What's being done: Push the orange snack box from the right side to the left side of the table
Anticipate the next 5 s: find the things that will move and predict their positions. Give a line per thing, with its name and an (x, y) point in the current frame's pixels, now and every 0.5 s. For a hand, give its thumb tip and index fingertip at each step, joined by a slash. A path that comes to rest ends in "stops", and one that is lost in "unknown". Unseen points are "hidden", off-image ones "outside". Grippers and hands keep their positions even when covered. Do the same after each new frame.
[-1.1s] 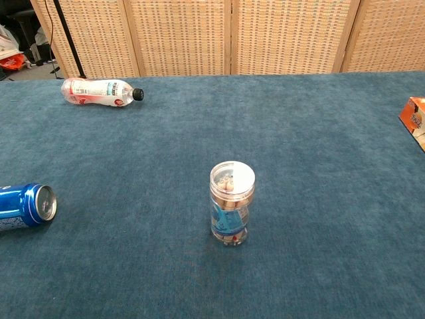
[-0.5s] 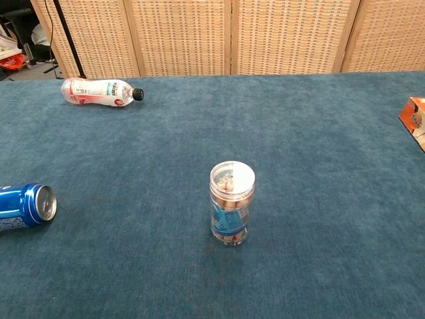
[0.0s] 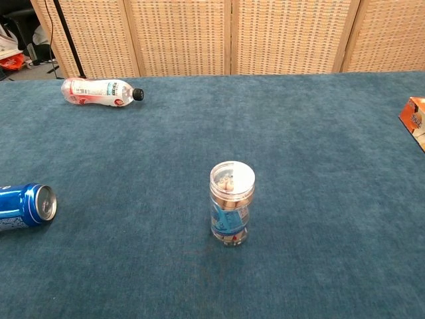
orange snack box: (424, 138) (424, 138) (424, 138) (420, 139) (395, 138) (354, 138) (304, 140) (260, 145) (223, 149) (213, 150) (213, 150)
right robot hand: outside outside outside outside (424, 118)/(415, 116) (406, 116)/(369, 115) (349, 112)/(319, 113) (302, 116)/(277, 118) (269, 114)/(247, 116) (306, 76)/(279, 75) (424, 44)/(385, 43)

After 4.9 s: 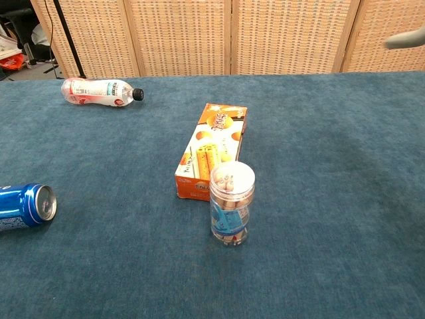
orange snack box: (213, 150) (213, 150) (213, 150) (213, 150) (213, 150) (213, 150) (205, 149) (162, 146) (111, 145) (52, 148) (35, 150)
left robot hand: outside outside (130, 83)/(198, 39) (222, 102)/(274, 107) (263, 132)/(296, 143) (261, 150)/(269, 166) (236, 146)/(237, 162) (186, 138)/(188, 156) (133, 141)/(137, 158) (69, 143)/(75, 158) (58, 99)/(106, 105)

